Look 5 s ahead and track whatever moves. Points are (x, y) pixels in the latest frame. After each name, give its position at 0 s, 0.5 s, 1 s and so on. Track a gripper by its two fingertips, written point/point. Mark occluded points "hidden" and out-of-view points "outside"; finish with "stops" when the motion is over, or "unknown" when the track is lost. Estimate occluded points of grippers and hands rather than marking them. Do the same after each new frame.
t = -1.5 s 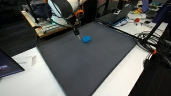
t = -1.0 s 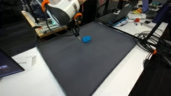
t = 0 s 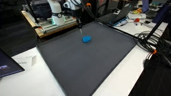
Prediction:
thin stick tool with black holder: (81, 30) (79, 30) (77, 30) (77, 31) (77, 31) (79, 31) (82, 31) (82, 32) (80, 34) (79, 34) (80, 33)
gripper: (80, 28)/(80, 29) (80, 24)/(80, 25) (78, 28)/(78, 28) (78, 29)/(78, 29) (78, 29)/(78, 29) (79, 29)/(79, 29) (83, 28)/(83, 28) (82, 30)/(82, 30) (81, 32)/(81, 32) (80, 33)/(80, 33) (80, 33)/(80, 33)

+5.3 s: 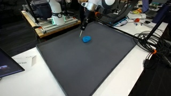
thin stick tool with black holder: (81, 32) (85, 30) (88, 27) (90, 27) (89, 31) (89, 34) (90, 36) (89, 37) (89, 37) (88, 36) (87, 34)
gripper: (82, 30)/(82, 30) (87, 24)/(87, 24) (88, 23)/(88, 23) (90, 25)/(90, 25) (89, 29)/(89, 30) (89, 32)/(89, 33) (89, 34)/(90, 35) (89, 35)/(89, 36) (89, 35)/(89, 36) (88, 35)/(88, 36) (87, 33)/(87, 34)

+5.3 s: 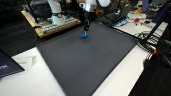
thin stick tool with black holder: (86, 32) (85, 29) (83, 28) (81, 29) (81, 29) (81, 30) (81, 32) (79, 35) (77, 36) stops
gripper: (86, 30)/(86, 31) (85, 27)/(85, 27) (83, 26)/(84, 26) (81, 26)/(81, 27) (82, 26)/(82, 27) (82, 27)/(82, 28) (82, 29)/(81, 30) (79, 33)/(78, 34) (77, 35)/(77, 35) stops

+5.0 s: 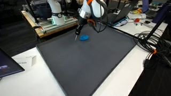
thin stick tool with black holder: (77, 36) (79, 33) (79, 31) (79, 28) (78, 30) (78, 31) (78, 32) (78, 32) (78, 32) (78, 31) (78, 30)
gripper: (77, 34)/(77, 35) (79, 31)/(79, 32) (81, 27)/(80, 28) (79, 26)/(78, 26) (77, 28)/(76, 29) (77, 30)/(77, 31) (78, 31)/(77, 32) (78, 32)/(77, 33) (77, 31)/(77, 32) (78, 30)/(77, 31) (77, 28)/(77, 29)

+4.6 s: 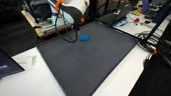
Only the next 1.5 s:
thin stick tool with black holder: (79, 31) (78, 30) (81, 27) (84, 24)
gripper: (78, 30)/(77, 31) (78, 28)/(77, 29) (81, 24)/(80, 25) (85, 22)/(84, 22)

